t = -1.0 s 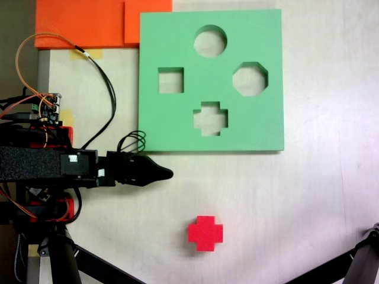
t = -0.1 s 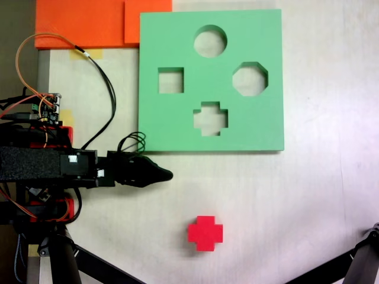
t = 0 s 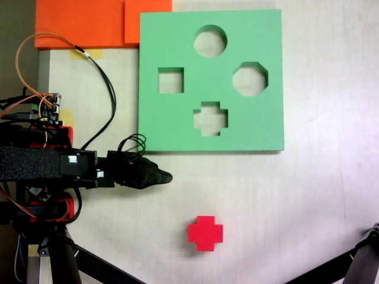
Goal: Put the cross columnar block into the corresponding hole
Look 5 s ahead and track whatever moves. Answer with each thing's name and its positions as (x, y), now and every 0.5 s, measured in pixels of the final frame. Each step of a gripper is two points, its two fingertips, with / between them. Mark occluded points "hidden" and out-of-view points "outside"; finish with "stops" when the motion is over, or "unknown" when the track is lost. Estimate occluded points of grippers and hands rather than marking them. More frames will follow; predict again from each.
red cross-shaped block: (205, 234) (205, 234) (205, 234) (205, 234) (205, 234) (206, 233) (207, 229) (208, 225) (207, 162) (206, 102) (205, 107)
gripper: (167, 173)/(141, 170) (153, 205)/(134, 185) (178, 224)/(146, 187) (209, 238)/(167, 191) (221, 243)/(182, 198) (214, 241)/(182, 202) (207, 235)/(182, 203) (210, 225)/(183, 196) (219, 171)/(183, 150) (214, 112)/(175, 102) (212, 115)/(174, 104)

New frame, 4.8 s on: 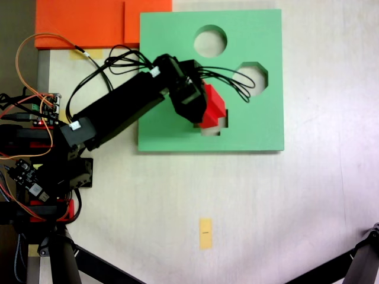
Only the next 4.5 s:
red cross-shaped block: (204, 104) (205, 111) (206, 114) (207, 115) stops
gripper: (213, 113)/(174, 102) (213, 120)/(176, 108) (213, 123)/(177, 110) (212, 125)/(176, 111) (216, 131)/(178, 116) (234, 137)/(176, 113) (206, 124)/(150, 118) (194, 177)/(167, 169) (167, 174)/(142, 172) (168, 173)/(143, 172)

